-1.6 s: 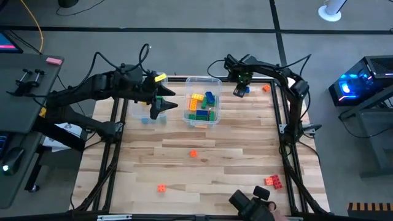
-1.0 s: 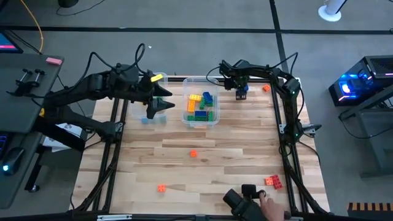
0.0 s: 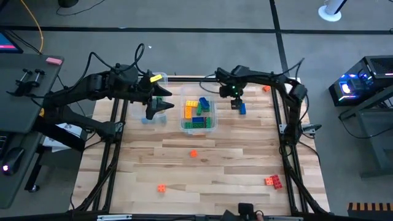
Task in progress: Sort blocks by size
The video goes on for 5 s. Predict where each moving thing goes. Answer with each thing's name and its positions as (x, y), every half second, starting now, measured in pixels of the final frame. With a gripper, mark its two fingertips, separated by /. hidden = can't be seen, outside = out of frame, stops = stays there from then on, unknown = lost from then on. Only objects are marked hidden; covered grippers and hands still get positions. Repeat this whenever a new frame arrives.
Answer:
large blue block: (243, 109) hidden hidden hidden (210, 87) (200, 105) (197, 117) stops
robot's left gripper: (171, 95)/(173, 105) (169, 97)/(171, 108) (169, 97)/(171, 108) (174, 91)/(175, 103) (174, 88)/(176, 100) (173, 89)/(176, 100) (162, 149)/(163, 159) (155, 180)/(156, 192) (161, 182)/(162, 194) stops
robot's right gripper: (236, 104)/(236, 96) (238, 106)/(246, 102) (237, 112)/(245, 110) (243, 99)/(248, 97) (202, 93)/(204, 91) (195, 103)/(201, 97) (196, 92)/(202, 81) (203, 89)/(210, 79) (205, 90)/(212, 81) stops

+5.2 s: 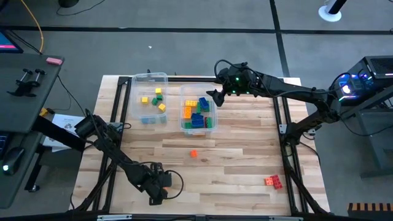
small orange block: (193, 153) (193, 153) (193, 153) (193, 153) (193, 153) (193, 153) hidden hidden hidden hidden (155, 100)
robot's left gripper: (161, 182)/(161, 192) (155, 153)/(156, 157) (151, 87)/(153, 90) (149, 88)/(156, 94) (162, 82)/(168, 89) (169, 72)/(171, 80) (169, 73)/(171, 81) (169, 73)/(171, 81) (168, 70)/(170, 77) (158, 68)/(153, 77) (137, 67)/(128, 78)
robot's right gripper: (206, 92)/(213, 82) (211, 87)/(218, 77) (215, 93)/(221, 83) (219, 112)/(225, 102) (220, 142)/(230, 135) (190, 159)/(203, 157) (188, 153)/(201, 151) (189, 156)/(201, 153) (195, 157)/(200, 155) (163, 120)/(167, 117) (152, 98)/(158, 94)

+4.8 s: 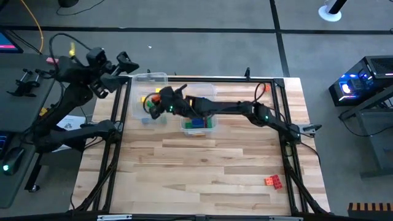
small orange block: (156, 98) (154, 104) (152, 110) stops
robot's left gripper: (140, 66)/(131, 77) (138, 66)/(129, 77) (141, 66)/(133, 77) (147, 68)/(139, 78) (149, 67)/(141, 78) stops
robot's right gripper: (152, 101)/(157, 98) (150, 102)/(160, 93) (200, 130)/(212, 118) (252, 193)/(269, 190) (254, 185)/(270, 183) (248, 186)/(263, 184) (236, 183)/(250, 180) (242, 179)/(258, 181) (243, 180)/(259, 182) (240, 180)/(253, 182) (241, 178)/(251, 179)

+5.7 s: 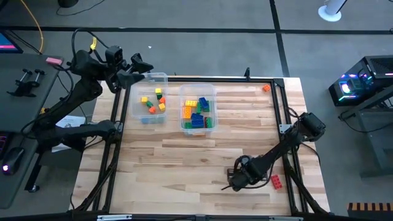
small orange block: hidden (205, 117) (175, 95) (154, 91) (157, 110) stops
robot's left gripper: (153, 67)/(145, 76) (151, 66)/(142, 75) (151, 70)/(141, 78) (150, 73)/(139, 81) (150, 73)/(139, 81) (150, 78)/(138, 87) (154, 74)/(144, 84) (185, 59)/(185, 61) (192, 62)/(190, 64) (187, 63)/(183, 66) (185, 62)/(181, 66)
robot's right gripper: (240, 178)/(246, 178) (215, 131)/(220, 131) (172, 96)/(175, 95) (151, 92)/(154, 91) (150, 90)/(157, 87) (207, 85)/(216, 79) (250, 92)/(260, 91) (260, 85)/(264, 87) (263, 84)/(263, 84) (267, 88)/(267, 88) (259, 89)/(259, 89)

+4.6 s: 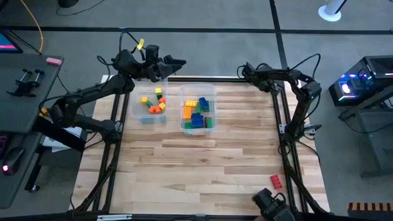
large blue block: (197, 117) (197, 117) (192, 119) (190, 121) (188, 122) (187, 123) stops
small orange block: hidden hidden hidden hidden hidden (239, 118) (239, 119) (239, 119) hidden (198, 83) (166, 88)
clear plastic bin of large blocks: (198, 109) (198, 109) (192, 111) (189, 112) (187, 114) (186, 114) stops
robot's left gripper: (186, 62)/(182, 66) (185, 62)/(181, 67) (186, 63)/(181, 68) (186, 63)/(181, 68) (186, 63)/(181, 68) (186, 65)/(181, 70) (186, 66)/(181, 70) (186, 65)/(181, 70) (186, 65)/(181, 70) (178, 70)/(167, 76) (173, 66)/(162, 73)
robot's right gripper: (268, 88)/(268, 88) (255, 91)/(255, 91) (240, 108)/(240, 108) (239, 116)/(239, 116) (239, 118)/(241, 117) (234, 119)/(242, 114) (234, 122)/(242, 118) (235, 120)/(242, 117) (242, 108)/(246, 106) (196, 84)/(199, 84) (165, 91)/(168, 89)

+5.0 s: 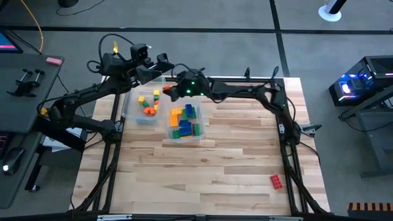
small orange block: (166, 88) (153, 87) (154, 106) (150, 103) stops
large red block: (276, 182) (276, 182) (276, 182) (276, 182) (276, 182) (276, 182) (276, 182) (276, 182) (276, 182) (275, 183) (255, 164)
robot's right gripper: (165, 91)/(168, 89) (151, 89)/(153, 87) (150, 84)/(157, 78) (189, 76)/(196, 71) (225, 89)/(233, 83) (248, 146)/(257, 143) (271, 173)/(273, 171) (272, 184)/(278, 179) (271, 186)/(281, 179) (270, 186)/(278, 181) (259, 180)/(263, 177)

